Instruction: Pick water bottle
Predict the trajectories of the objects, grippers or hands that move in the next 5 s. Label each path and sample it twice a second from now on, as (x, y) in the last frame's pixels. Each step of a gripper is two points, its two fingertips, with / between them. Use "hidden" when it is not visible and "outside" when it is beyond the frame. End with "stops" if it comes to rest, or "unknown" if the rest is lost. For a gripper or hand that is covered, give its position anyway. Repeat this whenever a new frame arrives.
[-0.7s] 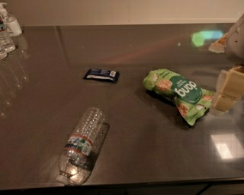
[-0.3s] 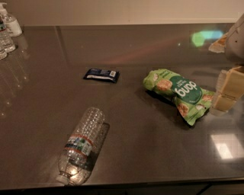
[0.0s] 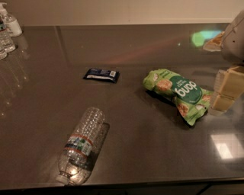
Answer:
robot gripper: (203, 48)/(212, 113) (180, 51)/(199, 115) (154, 55)/(181, 118) (130, 62)/(163, 123) (112, 70)/(150, 130) (96, 80)/(140, 136) (80, 90)/(130, 142) (69, 100)/(124, 144) (57, 110)/(119, 146) (54, 117)/(116, 145) (58, 124)/(113, 146)

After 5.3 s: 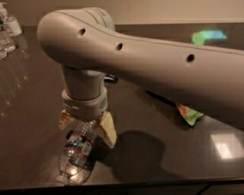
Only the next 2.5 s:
clear plastic water bottle: (81, 146) (79, 145) (78, 138) (76, 119) (69, 95) (62, 78)
robot gripper: (61, 128)/(112, 147) (69, 131)/(101, 144) (72, 127)/(96, 137) (69, 109)/(95, 120) (62, 87)/(89, 99) (56, 72)/(83, 83)

